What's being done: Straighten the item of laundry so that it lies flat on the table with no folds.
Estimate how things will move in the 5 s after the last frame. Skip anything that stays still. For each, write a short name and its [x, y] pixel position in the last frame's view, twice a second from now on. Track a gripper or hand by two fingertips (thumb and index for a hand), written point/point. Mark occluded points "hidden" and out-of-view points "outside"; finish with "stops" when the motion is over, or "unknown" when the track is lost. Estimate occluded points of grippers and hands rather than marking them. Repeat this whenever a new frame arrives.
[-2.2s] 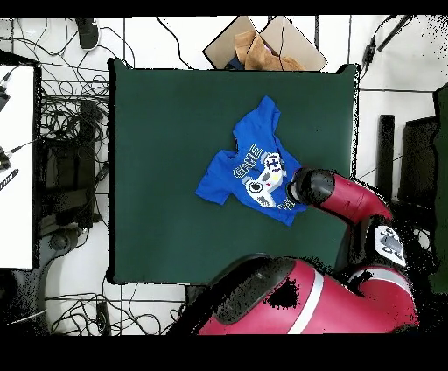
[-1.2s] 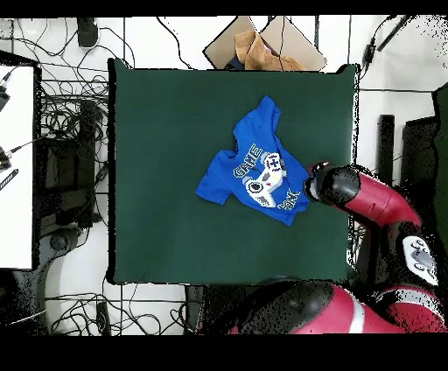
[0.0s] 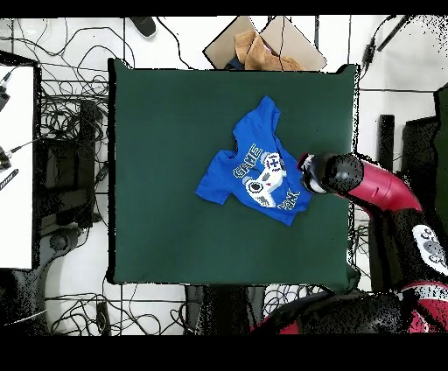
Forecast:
blue printed T-shirt: [256, 169] [256, 169] [257, 170] [258, 171] [258, 171] [267, 172] [274, 172] stops
human hand: outside outside outside outside [19, 39]/[12, 44] [23, 48]/[18, 54] [21, 29]/[16, 35] outside outside outside outside
gripper: [300, 165]/[310, 171] [287, 162]/[298, 167] [274, 162]/[285, 166] [271, 169]/[282, 172] [274, 168]/[285, 170] [301, 171]/[313, 176] [327, 166]/[335, 175] [314, 167]/[322, 176] [289, 160]/[299, 167] [284, 150]/[295, 157] [293, 155]/[303, 163]

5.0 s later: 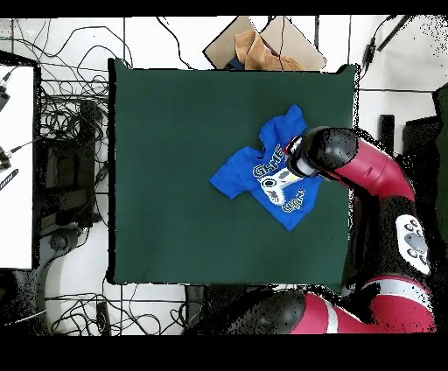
gripper: [292, 154]/[303, 162] [276, 157]/[286, 165] [242, 161]/[251, 170] [232, 168]/[241, 176] [257, 177]/[265, 186] [269, 180]/[277, 190] [261, 180]/[268, 191] [252, 172]/[258, 183] [226, 173]/[233, 182] [219, 175]/[225, 184] [224, 182]/[224, 182]

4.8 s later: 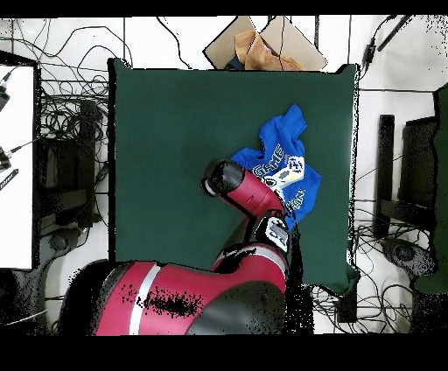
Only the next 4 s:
blue printed T-shirt: [274, 171] [274, 171] [273, 171] [262, 169] [230, 168] [193, 175] [184, 176] stops
gripper: [224, 182]/[224, 182] [226, 182]/[226, 182] [225, 180]/[225, 180] [210, 172]/[210, 172] [172, 176]/[172, 176] [128, 196]/[128, 196] [133, 188]/[134, 192] [139, 190]/[144, 202] [164, 181]/[169, 194]

